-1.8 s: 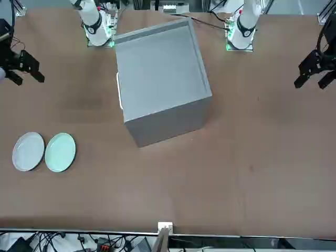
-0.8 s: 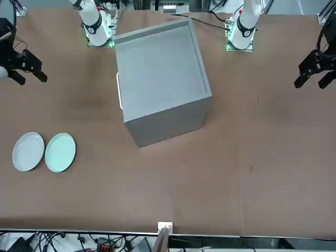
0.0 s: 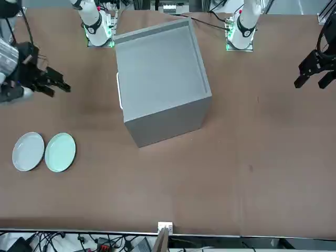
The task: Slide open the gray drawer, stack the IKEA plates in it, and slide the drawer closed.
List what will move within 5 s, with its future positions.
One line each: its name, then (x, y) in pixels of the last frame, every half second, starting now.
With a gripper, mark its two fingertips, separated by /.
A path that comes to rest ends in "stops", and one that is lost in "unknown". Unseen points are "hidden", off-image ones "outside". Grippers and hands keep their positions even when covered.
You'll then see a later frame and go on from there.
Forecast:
gray drawer with white handle: (154, 86) (154, 86) (154, 86) (154, 86) (154, 86) (154, 86) (154, 86) (154, 86) (149, 87) (135, 90) (127, 93)
left gripper: (53, 94)/(70, 90) (78, 99)/(92, 93) (94, 99)/(108, 90) (100, 101)/(113, 91) (105, 102)/(117, 93) (109, 102)/(120, 93) (111, 103)/(122, 93) (112, 104)/(123, 94) (108, 105)/(119, 95) (95, 109)/(104, 99) (86, 111)/(95, 100)

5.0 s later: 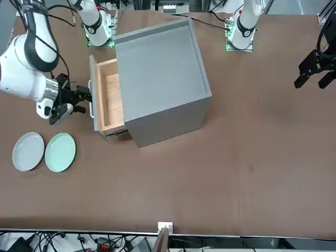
gray drawer with white handle: (127, 93) (118, 95) (113, 97) stops
mint green plate: (60, 152) (60, 152) (60, 152) (60, 152) (60, 152) (60, 152) (60, 152) (60, 152) (60, 152) (55, 150) (46, 147)
left gripper: (86, 111)/(95, 100) (76, 112)/(85, 100) (65, 112)/(77, 101) (54, 118)/(60, 113) (46, 126)/(48, 124) (46, 139)/(49, 137) (50, 141)/(53, 138) (52, 143)/(56, 141) (55, 144)/(58, 142) (49, 142)/(51, 140) (36, 138)/(39, 136)

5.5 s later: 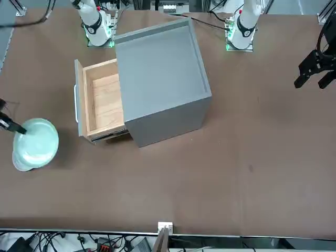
mint green plate: (36, 143) (49, 117) (64, 95) (87, 87) (104, 84) (114, 87) (120, 91) stops
left gripper: (24, 133)/(26, 131) (35, 110)/(37, 107) (49, 91)/(51, 88) (71, 86)/(72, 83) (88, 85)/(90, 82) (98, 87)/(99, 84) (84, 91)/(85, 88) (48, 96)/(50, 93) (27, 113)/(29, 110) (14, 131)/(17, 128) (17, 137)/(19, 135)

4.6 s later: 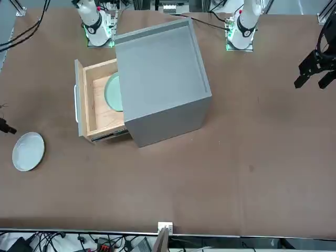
pale gray plate: (28, 152) (28, 152) (28, 152) (28, 152) (28, 152) (28, 151) (22, 146) (25, 130) (42, 107) (59, 84) (78, 77)
left gripper: (14, 133)/(16, 131) (17, 139)/(20, 136) (20, 141)/(23, 139) (22, 142)/(24, 140) (23, 142)/(25, 140) (22, 142)/(25, 139) (14, 137)/(16, 135) (13, 123)/(15, 121) (27, 105)/(29, 102) (41, 86)/(43, 83) (60, 80)/(62, 77)

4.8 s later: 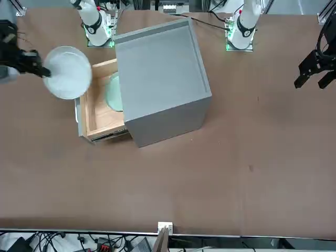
gray drawer with white handle: (113, 97) (113, 97) (113, 97) (113, 97) (113, 97) (113, 97) (113, 97) (113, 97) (115, 96) (124, 94) (139, 90)
pale gray plate: (67, 72) (89, 82) (106, 88) (117, 91) (122, 91) (122, 91) (122, 91) (122, 91) (124, 90) (132, 88) hidden
left gripper: (48, 77)/(50, 73) (72, 84)/(73, 81) (90, 88)/(91, 85) (102, 90)/(103, 87) (94, 91)/(98, 87) (70, 92)/(77, 88) (46, 93)/(57, 89) (60, 104)/(62, 101) (74, 106)/(76, 104) (86, 107)/(87, 104) (102, 102)/(103, 100)

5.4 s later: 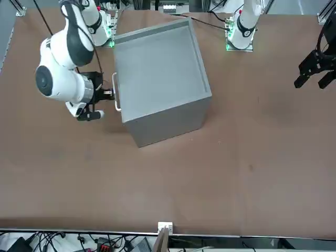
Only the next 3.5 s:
left gripper: (114, 98)/(115, 96) (118, 98)/(119, 95) (119, 99)/(120, 96) (119, 100)/(120, 97) (107, 109)/(108, 106) (82, 117)/(83, 114) (63, 110)/(66, 108) (41, 97)/(61, 97)

